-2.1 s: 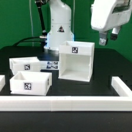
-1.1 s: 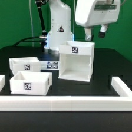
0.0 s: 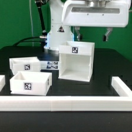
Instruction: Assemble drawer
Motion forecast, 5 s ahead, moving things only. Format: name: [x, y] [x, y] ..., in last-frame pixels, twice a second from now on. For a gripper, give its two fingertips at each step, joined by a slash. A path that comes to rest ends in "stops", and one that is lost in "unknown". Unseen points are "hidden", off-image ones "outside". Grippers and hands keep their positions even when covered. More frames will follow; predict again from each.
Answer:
white drawer housing: [76, 61] [76, 61] [76, 61] [76, 61] [76, 61] [76, 62] [79, 65] [82, 70] [85, 73] [86, 72] [91, 72]
gripper: [82, 41]/[102, 41] [83, 42]/[102, 42] [80, 47]/[99, 46] [85, 50]/[99, 50] [91, 50]/[93, 50] [92, 50]/[93, 50] [96, 52]/[97, 52] [101, 58]/[102, 58] [104, 60]/[106, 59] [105, 59]/[107, 59] [108, 62]/[109, 62]

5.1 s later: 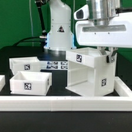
white drawer housing: [91, 72] [98, 72] [102, 74] [105, 76] [107, 77] stops
gripper: [108, 61]/[109, 62] [110, 61]/[111, 61] [111, 64]/[112, 65] [116, 68]/[117, 68] [117, 69]/[118, 70] [112, 65]/[124, 69] [97, 52]/[116, 53] [83, 52]/[107, 52] [69, 50]/[94, 48] [55, 51]/[80, 49] [37, 61]/[61, 60]

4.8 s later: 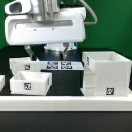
white drawer with knob: [31, 83] [31, 83] [31, 83] [31, 83] [31, 83] [30, 83] [28, 82] [32, 78] [33, 77] [44, 80] [48, 81]
gripper: [37, 60]/[61, 59] [37, 62]/[61, 61] [35, 70]/[56, 70] [35, 79]/[55, 79] [36, 83]/[56, 84] [40, 84]/[52, 84] [46, 84]/[47, 84] [47, 81]/[48, 81] [48, 77]/[50, 77] [53, 78]/[54, 77] [53, 78]/[54, 77]

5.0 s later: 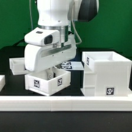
white drawer with knob: [48, 81] [56, 82] [63, 83] [70, 85] [72, 85] [75, 86] [75, 86] [77, 87] [77, 87] [77, 87] [77, 88]
gripper: [53, 78]/[54, 77] [57, 79]/[58, 78] [58, 79]/[58, 79] [63, 82]/[63, 81] [64, 83]/[64, 82] [65, 84]/[65, 83] [66, 84]/[66, 83] [68, 85]/[68, 84] stops

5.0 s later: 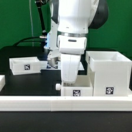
white drawer with knob: [77, 88] [77, 88] [77, 88] [79, 88] [79, 88] [79, 88] [79, 88] [79, 88] [79, 88] [81, 88] [87, 87]
gripper: [68, 85]/[68, 85] [69, 85]/[69, 85] [68, 85]/[68, 85] [68, 85]/[68, 85] [68, 85]/[68, 85] [70, 81]/[69, 74] [56, 73]/[55, 67] [44, 78]/[44, 70] [39, 85]/[38, 76] [53, 92]/[51, 81] [68, 92]/[65, 81]

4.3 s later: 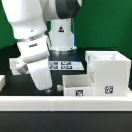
white drawer with knob: [79, 88] [85, 88] [90, 87] [96, 87] [100, 87] [103, 87] stops
gripper: [46, 91]/[45, 81] [65, 92]/[62, 81] [67, 92]/[65, 81] [77, 92]/[73, 80] [85, 92]/[80, 80] [64, 89]/[62, 78] [38, 71]/[42, 64] [34, 68]/[38, 62] [18, 62]/[30, 58] [15, 61]/[30, 58] [14, 57]/[32, 56]

